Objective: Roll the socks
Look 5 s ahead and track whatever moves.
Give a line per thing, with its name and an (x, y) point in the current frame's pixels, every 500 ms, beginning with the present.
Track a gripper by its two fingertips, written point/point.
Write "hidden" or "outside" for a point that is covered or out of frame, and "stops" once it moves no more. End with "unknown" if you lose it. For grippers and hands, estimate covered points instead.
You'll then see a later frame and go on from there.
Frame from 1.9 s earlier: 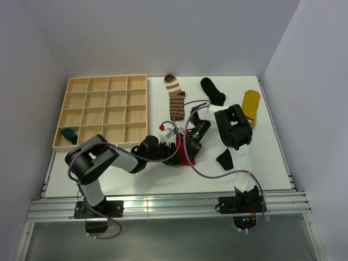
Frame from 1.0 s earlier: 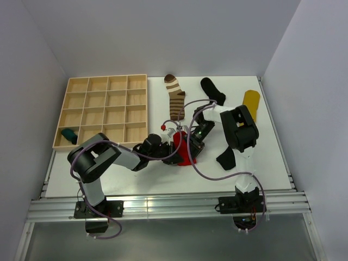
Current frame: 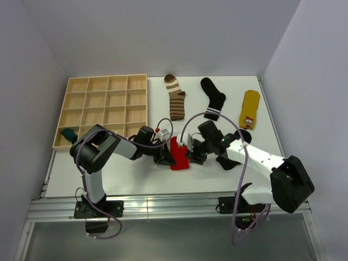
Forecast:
red sock: (179, 153) (179, 154) (179, 154) (179, 154) (185, 154) (188, 154) (190, 155) stops
robot's left gripper: (176, 165)/(176, 165) (175, 166)/(175, 166) (175, 167)/(175, 167) (173, 166)/(176, 164) (169, 157)/(172, 156) (178, 153)/(182, 154) (186, 156)/(189, 157) (189, 154)/(190, 154) (189, 154)/(189, 154) (188, 154)/(188, 154) (185, 156)/(185, 156)
robot's right gripper: (189, 162)/(190, 153) (182, 172)/(181, 162) (182, 171)/(181, 165) (183, 168)/(183, 166) (188, 167)/(188, 165) (192, 166)/(191, 165) (192, 166)/(192, 166) (194, 165)/(194, 165) stops

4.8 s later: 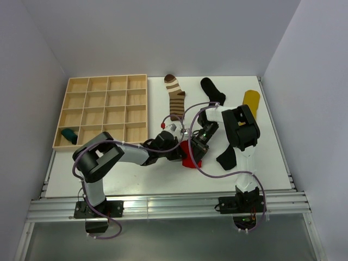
red sock: (191, 154) (190, 154) (190, 154) (191, 154) (191, 154) (191, 154) (190, 154) (185, 154) (182, 155) stops
robot's left gripper: (186, 155)/(186, 155) (185, 156)/(185, 156) (180, 155)/(185, 155) (183, 154)/(188, 156) (183, 158)/(188, 161) (184, 160)/(189, 161) (187, 162)/(187, 162) (182, 162)/(182, 162) (176, 163)/(176, 163) stops
robot's right gripper: (195, 164)/(196, 164) (195, 163)/(196, 163) (195, 163)/(196, 162) (195, 163)/(196, 162) (195, 162)/(196, 162) (195, 163)/(196, 162) (195, 163)/(196, 163) (191, 158)/(193, 156) (195, 150)/(198, 145) (189, 167)/(190, 157) (186, 169)/(185, 158)

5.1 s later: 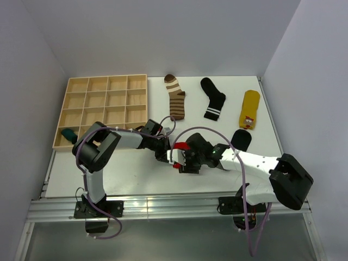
robot's left gripper: (176, 163)/(176, 163) (177, 163)/(177, 163) (176, 161)/(177, 160) (172, 158)/(174, 157) (178, 146)/(183, 148) (184, 154)/(188, 157) (184, 157)/(187, 158) (187, 157)/(187, 157) (186, 160)/(186, 160) stops
robot's right gripper: (186, 170)/(185, 159) (185, 165)/(184, 162) (187, 161)/(187, 159) (189, 161)/(189, 160) (189, 160)/(190, 160) (190, 160)/(191, 160) (190, 160)/(191, 160) (191, 157)/(193, 155) (197, 148)/(199, 145) (197, 153)/(199, 147) (191, 165)/(191, 156)

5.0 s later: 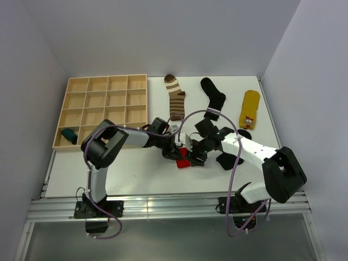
robot's left gripper: (183, 161)/(183, 161) (183, 161)/(183, 161) (183, 160)/(183, 160) (180, 157)/(181, 157) (174, 153)/(177, 152) (174, 148)/(179, 149) (178, 154)/(182, 156) (183, 155)/(183, 155) stops
robot's right gripper: (191, 165)/(191, 156) (188, 167)/(188, 156) (188, 164)/(188, 160) (188, 161)/(188, 159) (188, 160)/(189, 159) (188, 160)/(189, 159) (188, 160)/(189, 159) (188, 160)/(190, 159) (189, 156)/(192, 153) (195, 148)/(198, 145) (203, 144)/(206, 140)

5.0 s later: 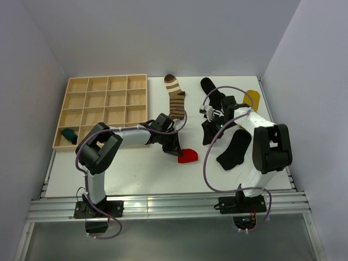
robot's left gripper: (182, 155)/(182, 155) (182, 155)/(182, 155) (183, 155)/(183, 155) (184, 155)/(184, 155) (184, 155)/(185, 155) (180, 151)/(181, 150) (171, 141)/(177, 141) (167, 145)/(175, 148) (169, 143)/(178, 150) (181, 150)/(189, 162) (187, 152)/(193, 165)
robot's right gripper: (203, 144)/(207, 140) (202, 153)/(205, 145) (195, 163)/(195, 153) (192, 164)/(192, 153) (191, 160)/(191, 155) (191, 157)/(191, 154) (191, 157)/(192, 155) (192, 159)/(193, 157) stops

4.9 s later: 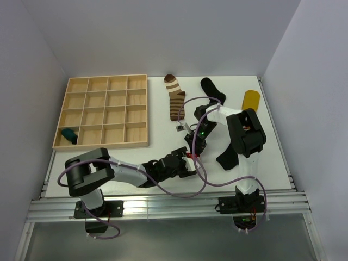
red sock: (191, 158) (192, 158) hidden hidden hidden hidden (197, 155) (187, 137) (142, 104) hidden hidden
robot's left gripper: (187, 151)/(192, 165) (189, 153)/(193, 167) (190, 155)/(193, 167) (193, 158)/(195, 165) (195, 159)/(196, 165) (197, 158)/(198, 164) (192, 154)/(195, 159) (183, 136)/(187, 139) (139, 106)/(144, 106) (84, 117)/(89, 115) (68, 123)/(73, 121)
robot's right gripper: (192, 160)/(193, 158) (193, 161)/(193, 160) (194, 163)/(194, 162) (195, 162)/(195, 162) (197, 162)/(198, 160) (201, 147)/(204, 145) (207, 133)/(211, 131) (209, 126)/(214, 123) (211, 121)/(216, 119) (209, 118)/(215, 115) (208, 120)/(213, 116)

